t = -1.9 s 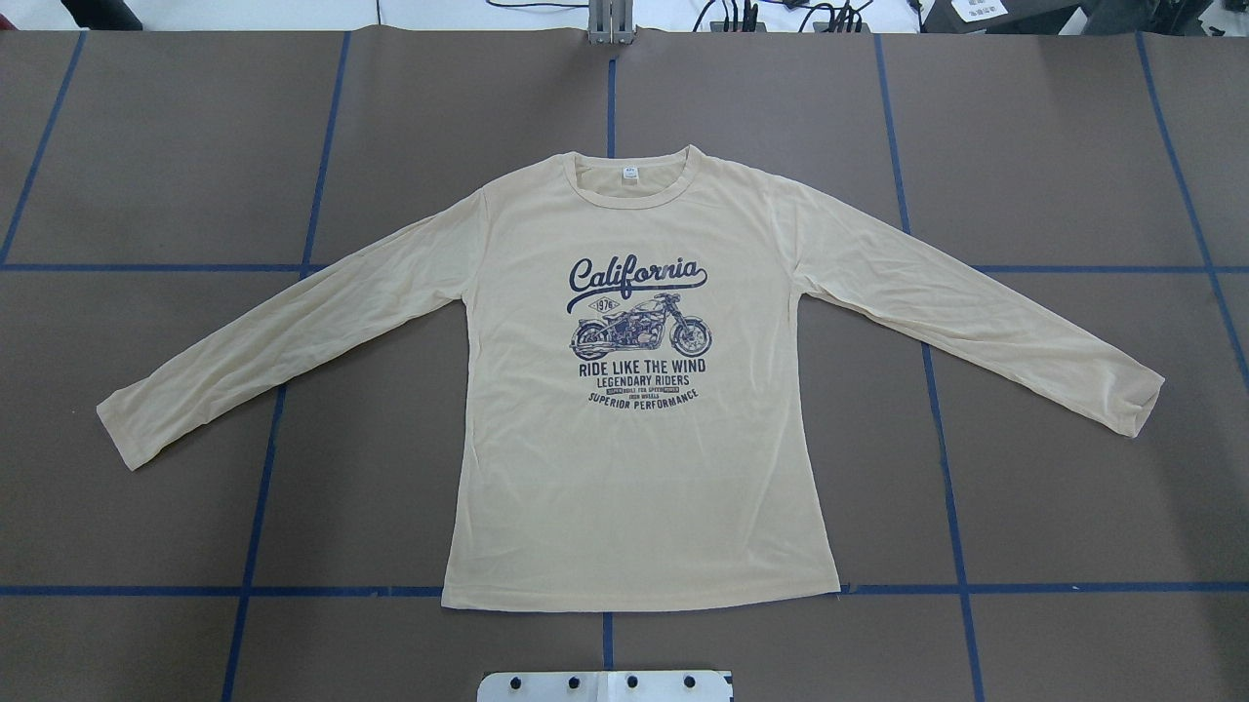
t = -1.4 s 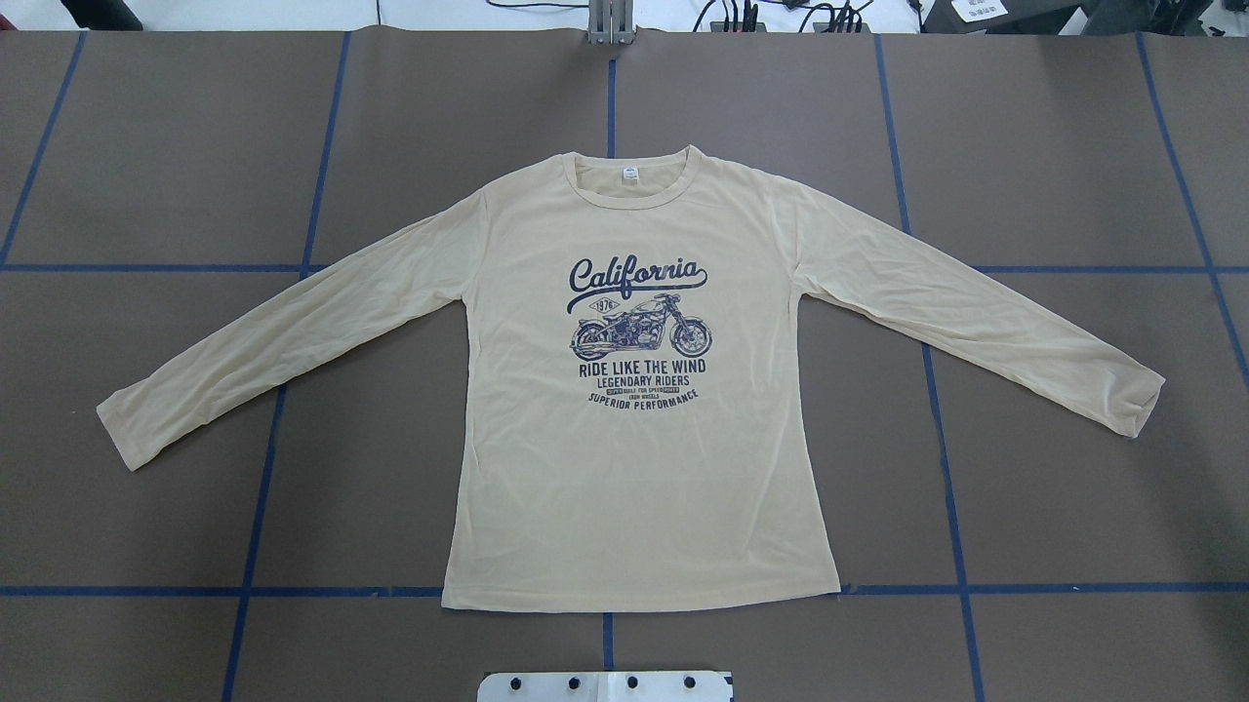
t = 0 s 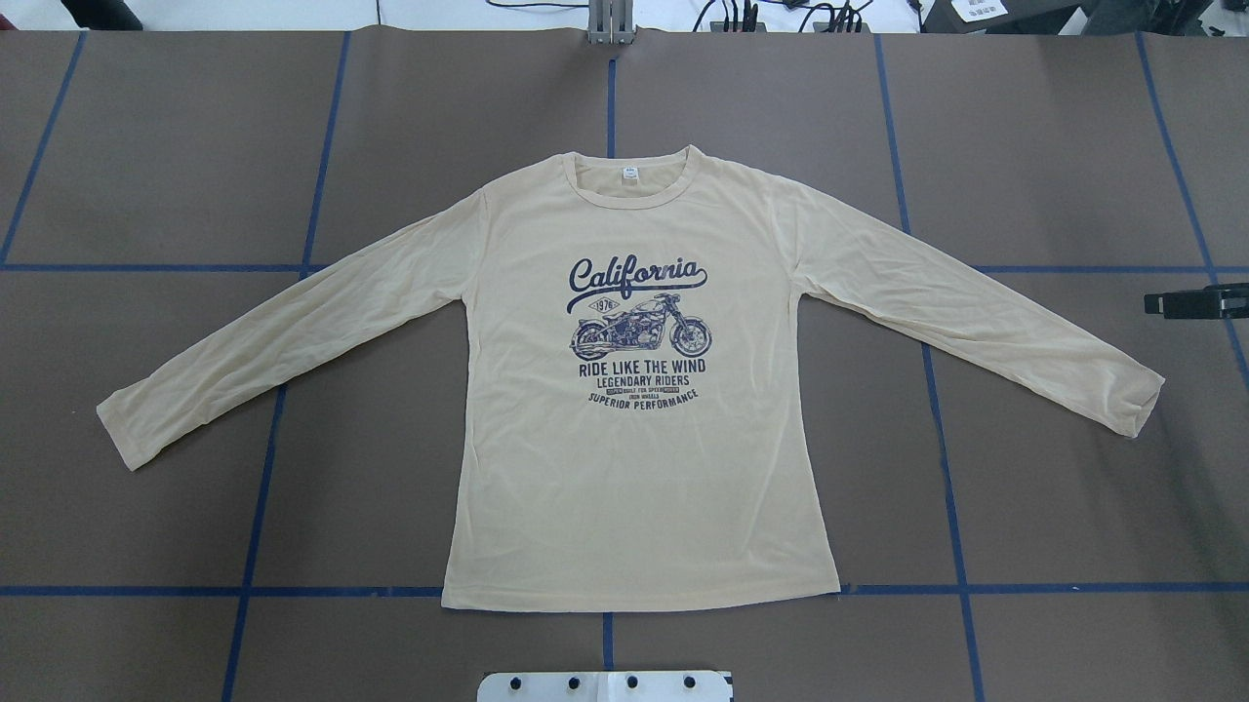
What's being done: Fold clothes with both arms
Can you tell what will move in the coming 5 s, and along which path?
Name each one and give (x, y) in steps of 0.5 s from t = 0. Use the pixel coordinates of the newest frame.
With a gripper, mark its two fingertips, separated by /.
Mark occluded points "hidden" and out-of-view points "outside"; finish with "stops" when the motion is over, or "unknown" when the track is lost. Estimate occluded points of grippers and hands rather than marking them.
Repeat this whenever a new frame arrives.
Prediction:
cream long-sleeve shirt: (628, 372) (628, 372) (628, 372) (628, 372) (628, 372) (628, 372) (628, 371) (628, 371) (614, 369) (603, 370) (593, 374)
robot's right gripper: (1149, 304)/(1210, 298) (1136, 341)/(1183, 334) (1152, 379)/(1188, 373) (1142, 381)/(1177, 374) (1132, 375)/(1167, 368) (1139, 378)/(1169, 373) (1146, 373)/(1148, 373) (1110, 327)/(1112, 327) (1008, 191)/(1010, 191) (755, 120)/(757, 120) (581, 133)/(583, 134)

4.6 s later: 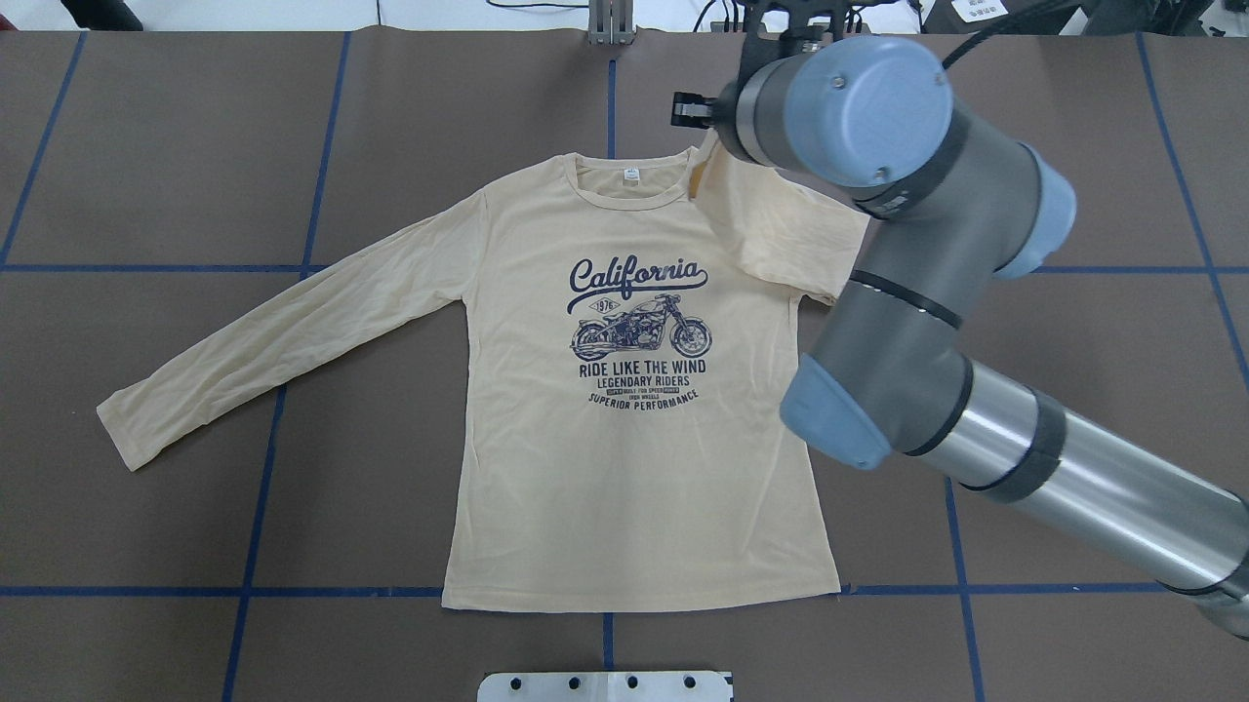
robot's left gripper: outside outside outside outside outside outside outside/(39, 303) (33, 324)/(97, 343) (70, 361)/(110, 369) (102, 393)/(137, 398) (101, 398)/(136, 404)
robot's right gripper: (716, 118)/(718, 118) (548, 143)/(550, 143) (444, 172)/(448, 172) (374, 146)/(424, 159) (425, 89)/(510, 107) (607, 105)/(693, 110) (886, 166)/(971, 154) (1100, 237)/(1181, 219) (1139, 257)/(1216, 239) stops

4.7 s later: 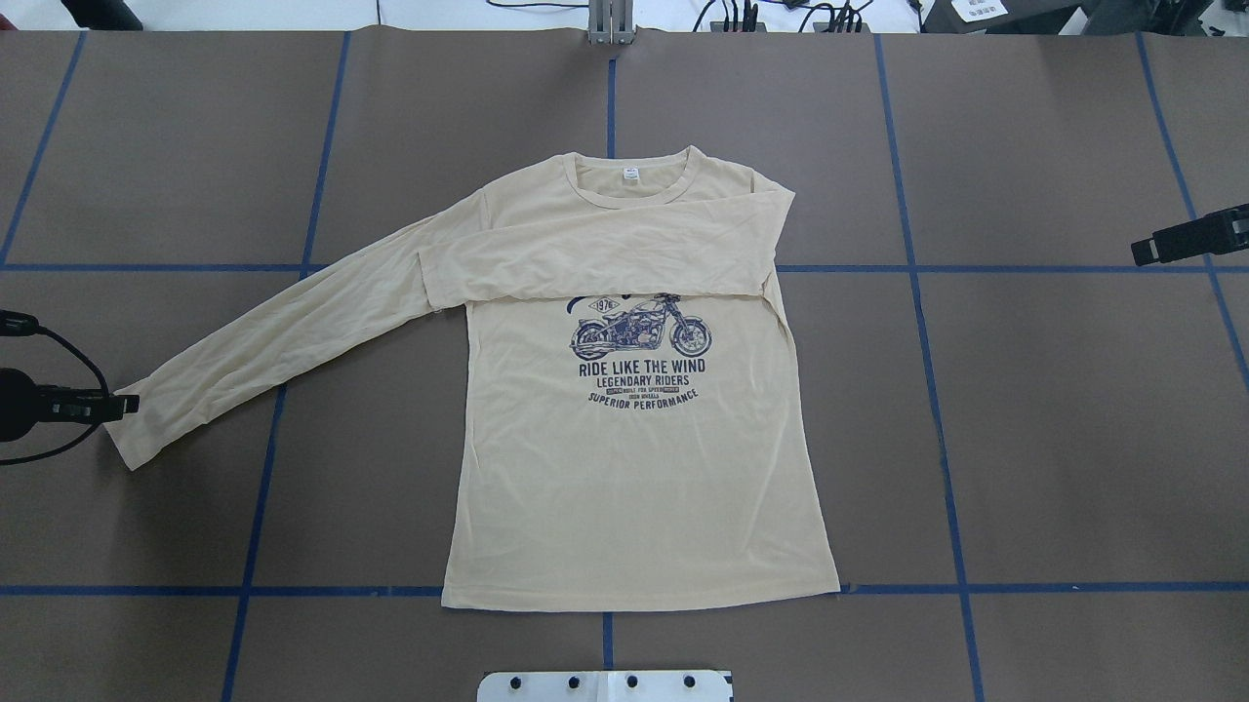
cream long-sleeve shirt: (589, 380) (589, 380) (589, 380) (591, 380) (597, 380) (610, 380) (622, 381) stops
robot's left gripper: (103, 397)/(137, 403) (103, 399)/(134, 404) (111, 402)/(130, 406) (125, 399)/(126, 399) (183, 352)/(184, 352) (347, 248)/(349, 248) (527, 168)/(528, 168) (661, 176)/(662, 176) (756, 207)/(760, 206) (738, 211)/(809, 187) (680, 231)/(757, 215)
robot's right gripper: (1138, 255)/(1215, 237) (1137, 254)/(1213, 236) (1135, 251)/(1211, 234) (1134, 251)/(1211, 233) (1135, 251)/(1211, 233) (1135, 251)/(1212, 234) (1134, 251)/(1211, 234) (1134, 250)/(1211, 233) (1134, 251)/(1211, 234) (1133, 249)/(1210, 233) (1083, 249)/(1159, 242)

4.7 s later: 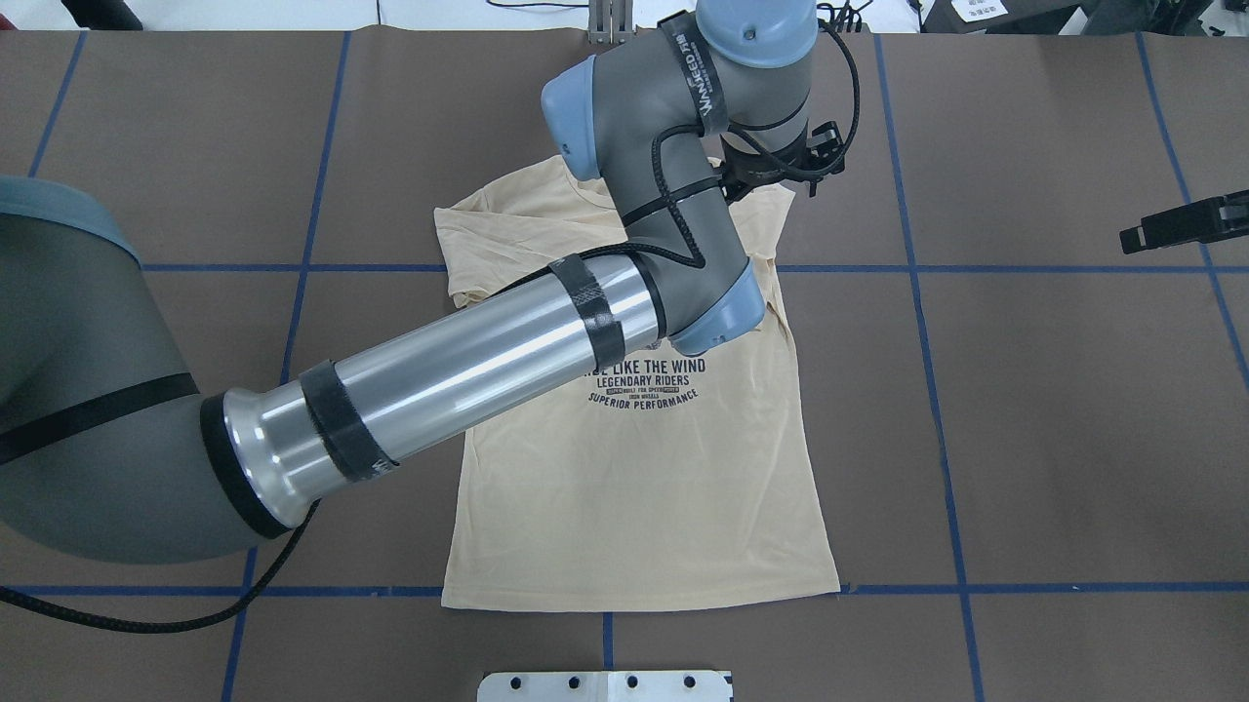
robot's left gripper: (726, 214)/(803, 193) (614, 257)/(690, 245) (453, 384)/(530, 385) (416, 509)/(493, 510) (420, 576)/(477, 575) (436, 587)/(462, 586) (439, 593)/(462, 593) (444, 598)/(460, 598) (449, 598)/(457, 598) (456, 598)/(457, 598) (461, 599)/(462, 599)
robot's right gripper: (1125, 244)/(1202, 231) (1022, 274)/(1099, 272) (889, 377)/(968, 377) (830, 486)/(909, 483) (820, 509)/(899, 505) (818, 507)/(897, 504) (818, 507)/(897, 504) (818, 507)/(897, 504) (818, 508)/(897, 505) (806, 531)/(884, 527) (803, 549)/(859, 546)

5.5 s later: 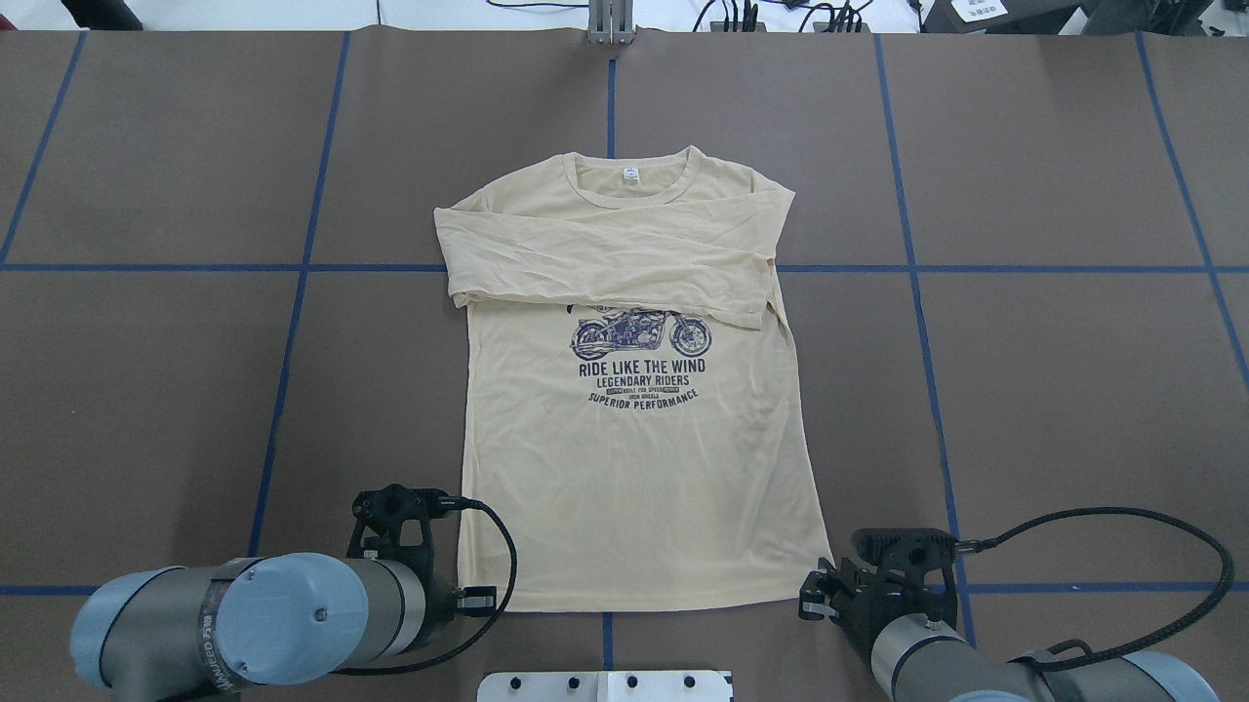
cream long-sleeve shirt: (630, 384) (630, 384) (630, 384) (630, 384) (630, 384) (631, 396) (631, 469) (625, 489) (620, 432) (618, 401) (616, 395)
robot's left gripper: (464, 599)/(465, 599) (464, 598)/(465, 598) (464, 598)/(465, 598) (464, 599)/(465, 599) (467, 599)/(468, 599) (472, 604)/(472, 604) (400, 673)/(400, 673) (412, 641)/(412, 641) (414, 466)/(415, 466) (414, 378)/(415, 377) (435, 317)/(435, 317)
robot's right gripper: (821, 566)/(842, 566) (822, 574)/(843, 574) (822, 578)/(839, 578) (824, 581)/(834, 581) (824, 579)/(824, 579) (815, 573)/(815, 573) (870, 650)/(871, 650) (855, 610)/(855, 610) (783, 432)/(783, 432) (777, 332)/(777, 332) (766, 280)/(767, 280)

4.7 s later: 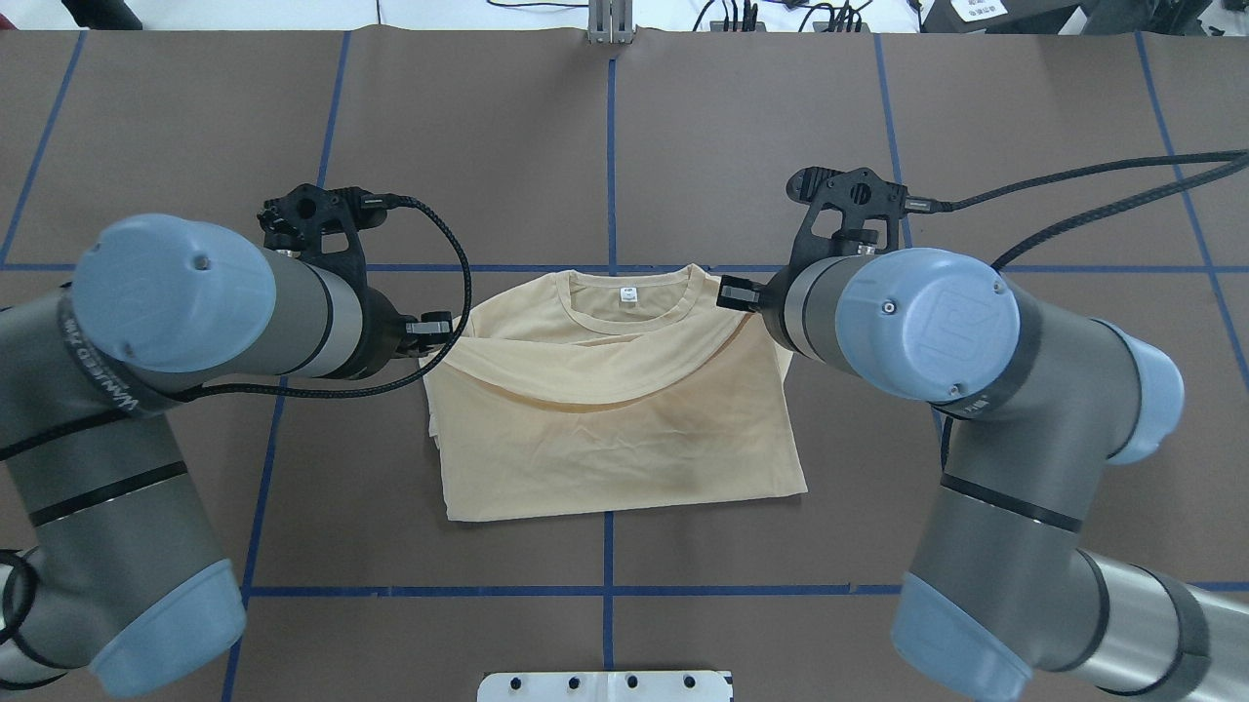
cream long-sleeve shirt: (617, 398) (615, 392) (615, 390) (615, 388) (615, 388) (615, 388) (615, 388) (615, 388) (606, 381) (547, 345) (504, 289)
robot's left gripper: (422, 344)/(423, 344) (438, 302)/(438, 302) (430, 286)/(431, 286) (412, 280)/(444, 280) (372, 318)/(444, 321) (412, 446)/(480, 445) (447, 489)/(485, 489) (467, 488)/(471, 488) (429, 425)/(431, 425) (381, 259)/(382, 259) (414, 145)/(420, 147)
robot's right gripper: (763, 301)/(763, 301) (780, 275)/(781, 275) (790, 272)/(791, 272) (776, 264)/(787, 265) (773, 251)/(836, 250) (788, 255)/(863, 253) (789, 254)/(864, 252) (788, 254)/(864, 253) (787, 256)/(863, 254) (785, 260)/(860, 259) (778, 265)/(852, 264)

